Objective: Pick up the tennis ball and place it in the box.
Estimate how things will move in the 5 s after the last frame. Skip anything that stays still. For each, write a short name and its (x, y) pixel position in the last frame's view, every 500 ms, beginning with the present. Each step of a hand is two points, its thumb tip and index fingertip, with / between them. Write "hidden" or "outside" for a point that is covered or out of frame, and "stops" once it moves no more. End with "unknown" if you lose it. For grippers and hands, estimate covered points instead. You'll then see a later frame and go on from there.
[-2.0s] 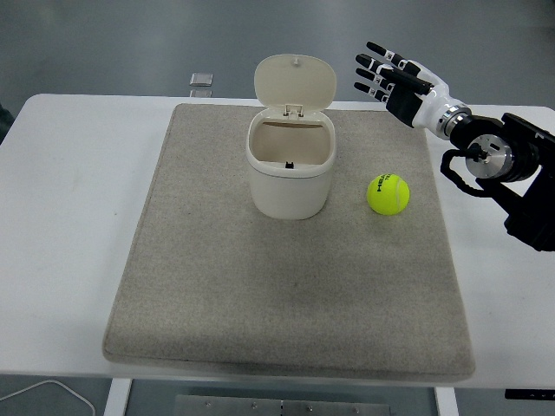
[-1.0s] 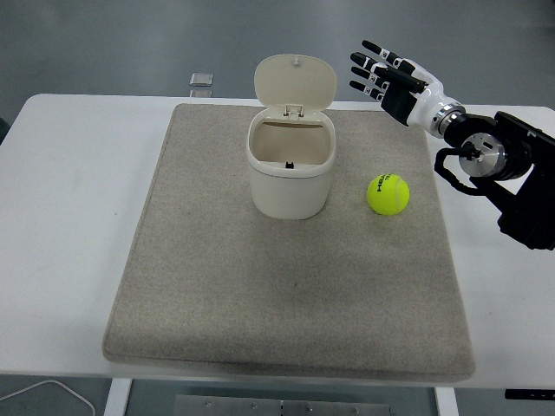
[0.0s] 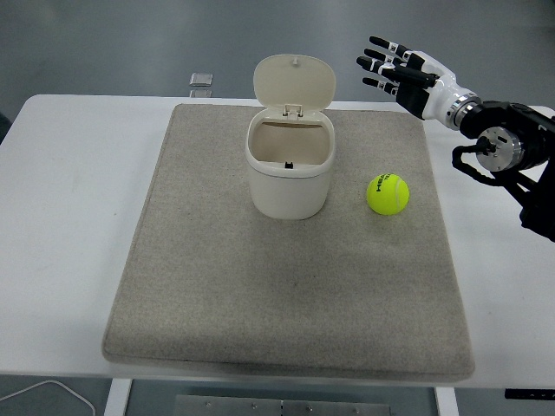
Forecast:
black and white robot hand: (379, 71)/(370, 39) (358, 77)/(370, 47) (347, 81)/(357, 46) (345, 111)/(343, 66) (348, 133)/(339, 86) (356, 157)/(334, 108) (374, 179)/(346, 131) (390, 191)/(360, 141) (390, 208)/(360, 157) (391, 218)/(362, 169) (393, 218)/(367, 179)

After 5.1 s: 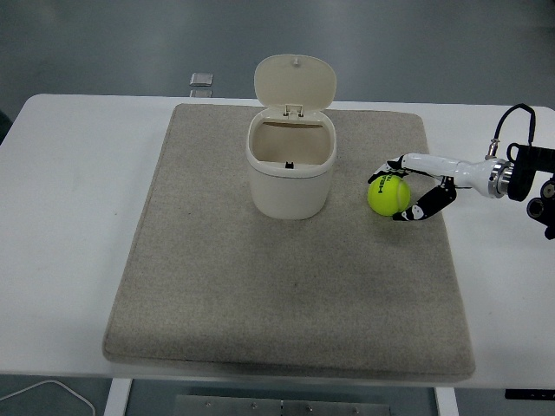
yellow tennis ball: (388, 195) (380, 194) (372, 195) (369, 195) (371, 195) (383, 196) (392, 197) stops
black and white robot hand: (393, 218)/(368, 181) (385, 216)/(359, 179) (377, 217)/(350, 178) (370, 218)/(343, 177) (365, 218)/(343, 185) (365, 214)/(353, 197) (368, 200)/(353, 178) (381, 196)/(351, 159) (393, 213)/(360, 173) (396, 220)/(364, 182) (397, 220)/(370, 189)

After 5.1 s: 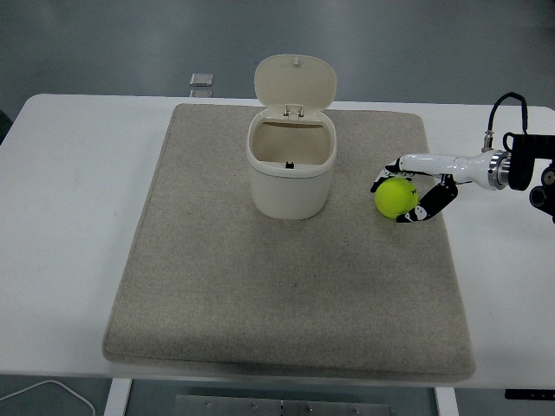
yellow tennis ball: (396, 198) (398, 179) (400, 133) (344, 118) (310, 115) (303, 122) (304, 128) (303, 137) (290, 156) (281, 163) (281, 162)
black and white robot hand: (397, 220)/(371, 191) (397, 201)/(372, 171) (398, 157)/(370, 123) (343, 143)/(313, 106) (308, 141)/(281, 103) (301, 147)/(275, 110) (302, 153)/(272, 108) (304, 159)/(270, 105) (317, 158)/(280, 102) (367, 135)/(332, 83) (403, 101)/(386, 54)

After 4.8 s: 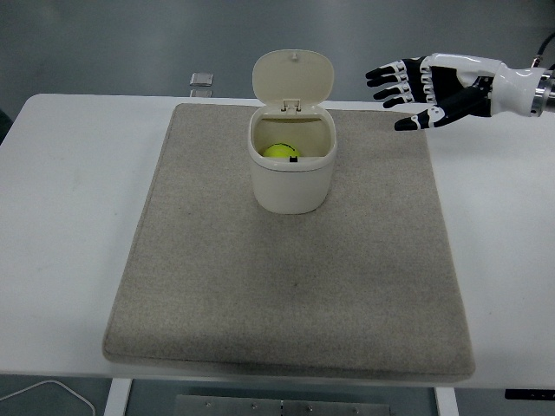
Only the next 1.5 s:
black and white robot hand: (395, 127)/(366, 75) (414, 69)/(412, 27) (416, 85)/(394, 48) (420, 90)/(396, 56)

